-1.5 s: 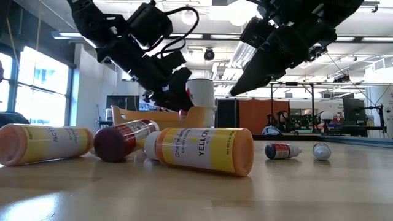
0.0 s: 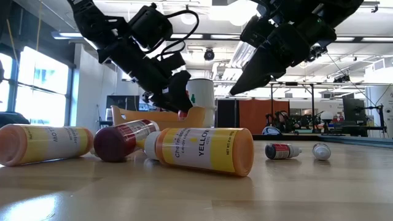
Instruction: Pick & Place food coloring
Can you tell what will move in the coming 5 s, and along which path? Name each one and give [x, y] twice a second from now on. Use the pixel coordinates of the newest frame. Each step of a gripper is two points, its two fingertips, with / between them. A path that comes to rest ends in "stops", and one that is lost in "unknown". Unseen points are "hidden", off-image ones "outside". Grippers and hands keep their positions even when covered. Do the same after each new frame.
yellow food coloring bottle: [48, 144] [48, 144] [48, 144] [48, 144] [48, 144] [48, 144] [48, 144] [42, 144] [37, 143] [77, 113] [119, 63]
robot's left gripper: [184, 113]/[193, 113] [187, 108]/[195, 110] [180, 87]/[186, 88] [136, 45]/[139, 53] [89, 56]/[94, 60] [87, 115]/[98, 111] [85, 133]/[99, 129] [80, 152]/[95, 148] [84, 153]/[93, 152] [122, 123]/[127, 120] [153, 52]/[158, 48]
robot's right gripper: [235, 87]/[230, 93] [235, 87]/[229, 92] [232, 84]/[227, 90] [225, 42]/[217, 54] [190, 70]/[186, 79] [193, 92]/[188, 97] [196, 94]/[189, 98] [198, 95]/[191, 99] [198, 96]/[191, 100] [199, 95]/[191, 99] [178, 86]/[178, 88]

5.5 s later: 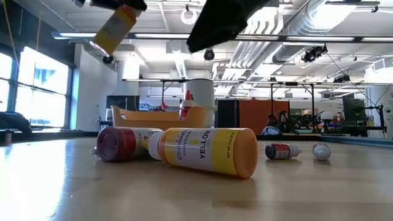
yellow food coloring bottle: [115, 28] [146, 50] [146, 41] [151, 82] [157, 102] [159, 111] [165, 79] [166, 59] [172, 50] [181, 56] [188, 64]
robot's left gripper: [141, 12]/[147, 9] [168, 33]/[172, 32] [162, 27]/[163, 24] [163, 75]/[165, 73] [171, 92]/[173, 90] [168, 101]/[171, 100] [176, 59]/[177, 55] [175, 36]/[174, 31] [179, 29]/[178, 23] [190, 33]/[190, 27] [191, 48]/[191, 41]
robot's right gripper: [187, 44]/[189, 49] [207, 37]/[209, 39] [217, 41]/[218, 43] [213, 37]/[214, 40] [212, 34]/[213, 38] [212, 34]/[213, 38] [196, 51]/[200, 54] [168, 38]/[172, 48] [166, 44]/[170, 53] [169, 52]/[171, 57] [177, 64]/[179, 68]

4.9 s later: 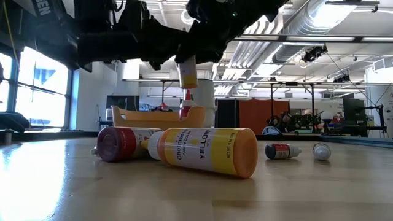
yellow food coloring bottle: [187, 63] [193, 69] [193, 73] [192, 76] [189, 78] [179, 95] [180, 107] [186, 118] [193, 118] [184, 118] [185, 118]
robot's left gripper: [191, 44]/[191, 38] [191, 55]/[192, 48] [191, 57]/[191, 52] [191, 63]/[191, 59] [187, 63]/[189, 59] [180, 81]/[182, 78] [180, 89]/[182, 87] [187, 105]/[190, 105] [197, 108]/[202, 108] [196, 101]/[200, 101] [191, 72]/[195, 70]
robot's right gripper: [174, 61]/[176, 65] [180, 68]/[182, 72] [181, 67]/[184, 73] [209, 91]/[211, 94] [221, 96]/[222, 97] stops

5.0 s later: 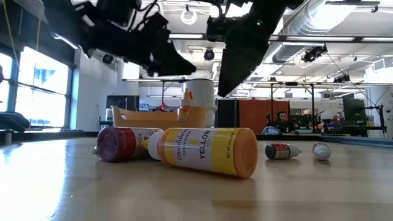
robot's left gripper: [191, 72]/[195, 70] [165, 109]/[165, 109] [176, 120]/[176, 120] [176, 122]/[176, 122] [175, 124]/[175, 124] [172, 122]/[172, 122] [185, 125]/[185, 125] [184, 129]/[184, 129] [178, 114]/[178, 114] [158, 76]/[158, 76] [144, 82]/[143, 75]
robot's right gripper: [219, 95]/[221, 96] [219, 95]/[221, 96] [219, 95]/[220, 96] [219, 95]/[220, 96] [219, 95]/[220, 96] [219, 95]/[219, 96] [218, 94]/[218, 95] [218, 94]/[218, 95] [218, 91]/[218, 95] [209, 105]/[199, 114] [240, 127]/[231, 134]

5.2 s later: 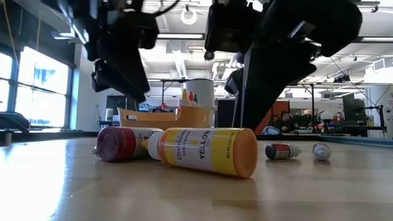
dark red food coloring bottle: [129, 144] [128, 144] [125, 144] [111, 143] [92, 142] [80, 142] stops
robot's left gripper: [143, 102]/[147, 94] [163, 117]/[170, 115] [162, 126]/[169, 125] [158, 140]/[165, 139] [149, 145]/[152, 144] [135, 147]/[136, 147] [140, 146]/[140, 147] [141, 145]/[140, 147] [143, 138]/[146, 139] [121, 139]/[124, 140] [121, 150]/[125, 152]
robot's right gripper: [246, 131]/[236, 136] [282, 140]/[265, 146] [341, 131]/[325, 128] [335, 65]/[318, 69] [349, 59]/[327, 63] [348, 59]/[326, 64] [345, 56]/[323, 61] [344, 53]/[321, 59] [344, 53]/[320, 58] [342, 49]/[318, 55] [342, 48]/[317, 55]

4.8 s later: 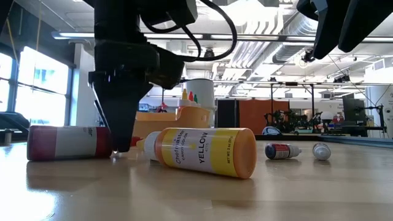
dark red food coloring bottle: [79, 142] [79, 142] [108, 126] [130, 94] [120, 46] [142, 51] [164, 88] [168, 115] [168, 119] stops
robot's left gripper: [121, 150]/[124, 152] [121, 150]/[124, 152] [129, 148]/[132, 148] [161, 86]/[162, 89] [137, 4]/[140, 6] [153, 52]/[158, 52] [167, 74]/[172, 72] [172, 100]/[176, 99] [170, 109]/[176, 109] [169, 109]/[176, 109] [171, 103]/[178, 102]
robot's right gripper: [342, 48]/[317, 55] [342, 48]/[317, 55] [342, 48]/[317, 55] [340, 46]/[315, 53] [339, 45]/[314, 52] [336, 42]/[310, 49] [335, 39]/[308, 46] [334, 38]/[306, 45] [326, 39]/[301, 44] stops

